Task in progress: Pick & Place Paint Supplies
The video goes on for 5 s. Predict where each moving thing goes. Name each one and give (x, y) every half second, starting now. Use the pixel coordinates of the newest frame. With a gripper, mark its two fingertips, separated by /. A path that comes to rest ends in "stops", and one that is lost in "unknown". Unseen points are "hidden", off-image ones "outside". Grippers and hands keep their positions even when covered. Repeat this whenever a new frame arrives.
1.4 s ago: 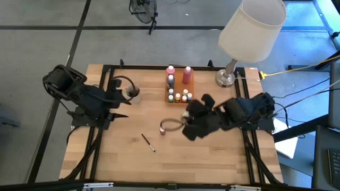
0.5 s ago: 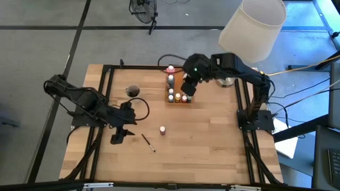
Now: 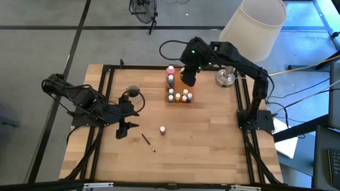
small pale yellow paint bottle: (183, 73) (181, 77) (179, 81) (177, 85) (177, 87) (177, 87) (177, 90) (177, 91) stops
robot's right gripper: (181, 74)/(183, 70) (178, 80)/(179, 76) (176, 83)/(177, 80) (176, 87)/(177, 84) (175, 89)/(176, 85) (175, 88)/(176, 85) (176, 91)/(177, 88) (177, 92)/(178, 89) (176, 92)/(177, 89) (176, 94)/(177, 91) (177, 96)/(179, 91)

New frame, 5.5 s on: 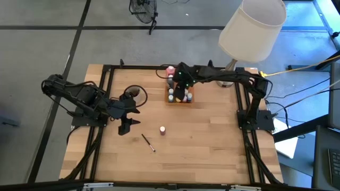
robot's left gripper: (140, 113)/(140, 122) (139, 118)/(139, 127) (136, 124)/(132, 133) (141, 128)/(136, 136) (148, 144)/(141, 150) (156, 150)/(150, 156) (158, 149)/(152, 154) (159, 149)/(153, 155) (158, 149)/(153, 154) stops
robot's right gripper: (174, 92)/(177, 86) (172, 89)/(175, 82) (178, 123)/(177, 116) (185, 168)/(185, 159) outside/(190, 182) outside outside stops

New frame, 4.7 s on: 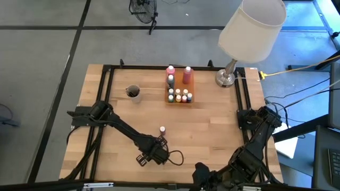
black-handled paintbrush: hidden hidden hidden hidden hidden (141, 119) (135, 105) (128, 85) (125, 85) (129, 87) (130, 89)
robot's left gripper: (158, 149)/(153, 153) (155, 150)/(154, 151) (154, 151)/(154, 151) (151, 153)/(151, 153) (152, 153)/(152, 153) (154, 131)/(154, 131) (142, 97)/(142, 97) (130, 79)/(130, 80) (121, 78)/(121, 78) (128, 81)/(128, 81) (132, 82)/(132, 82)
robot's right gripper: outside outside outside outside outside outside outside outside/(194, 188) (192, 174)/(188, 167) (187, 165)/(183, 158) (186, 162)/(182, 156)

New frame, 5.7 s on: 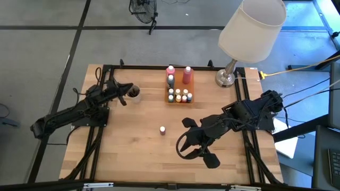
robot's left gripper: (133, 84)/(133, 84) (134, 85)/(134, 87) (127, 76)/(129, 79) (124, 83)/(122, 87) (122, 99)/(117, 102) (116, 103)/(110, 107) (119, 97)/(116, 102) (116, 97)/(113, 102) (111, 94)/(107, 99) stops
robot's right gripper: (184, 158)/(181, 152) (184, 157)/(180, 151) (183, 157)/(180, 151) (173, 127)/(174, 122) (173, 124)/(174, 116) (173, 132)/(173, 120) (168, 134)/(169, 123) (161, 132)/(164, 122) (161, 134)/(165, 124) (160, 133)/(165, 125) (158, 133)/(163, 125)

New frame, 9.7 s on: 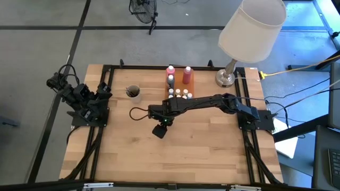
robot's left gripper: (112, 96)/(109, 101) (112, 96)/(109, 101) (112, 96)/(108, 102) (112, 96)/(108, 102) (112, 96)/(108, 102) (112, 96)/(108, 102) (112, 96)/(108, 102) (110, 96)/(107, 101) (107, 95)/(103, 100) (115, 90)/(113, 96) (117, 88)/(117, 92)
robot's right gripper: (161, 132)/(165, 126) (161, 131)/(165, 125) (161, 132)/(165, 126) (161, 132)/(164, 127) (162, 131)/(164, 127) (162, 131)/(165, 128) (163, 131)/(165, 128) (164, 129)/(166, 126) (174, 118)/(176, 114) (181, 97)/(183, 93) (184, 80)/(187, 77)

